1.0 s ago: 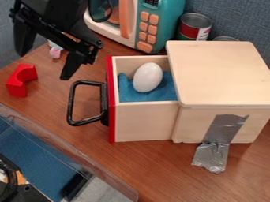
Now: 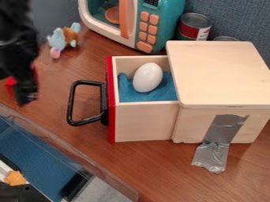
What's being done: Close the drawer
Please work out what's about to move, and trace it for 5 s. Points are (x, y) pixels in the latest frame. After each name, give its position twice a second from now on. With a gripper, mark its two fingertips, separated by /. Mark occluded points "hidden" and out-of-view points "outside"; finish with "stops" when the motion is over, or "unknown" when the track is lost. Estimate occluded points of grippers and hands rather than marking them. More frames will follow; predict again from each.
wooden drawer with red front and black handle: (139, 98) (139, 98) (140, 98) (141, 98) (143, 98) (148, 98) (168, 97) (189, 96) (202, 95) stops
white egg: (148, 78) (148, 78) (148, 78) (149, 78) (150, 78) (155, 78) (174, 78) hidden hidden hidden hidden
blue cloth: (148, 89) (148, 89) (148, 89) (150, 89) (151, 89) (156, 88) (176, 88) hidden hidden hidden hidden
black robot gripper: (1, 78)/(24, 104) (19, 82)/(34, 106) (33, 85)/(42, 109) (40, 90)/(49, 113) (47, 94)/(55, 117) (56, 97)/(65, 119) (76, 92)/(86, 112) (95, 92)/(107, 110) (107, 92)/(119, 110) (96, 85)/(109, 105) (51, 65)/(72, 89)

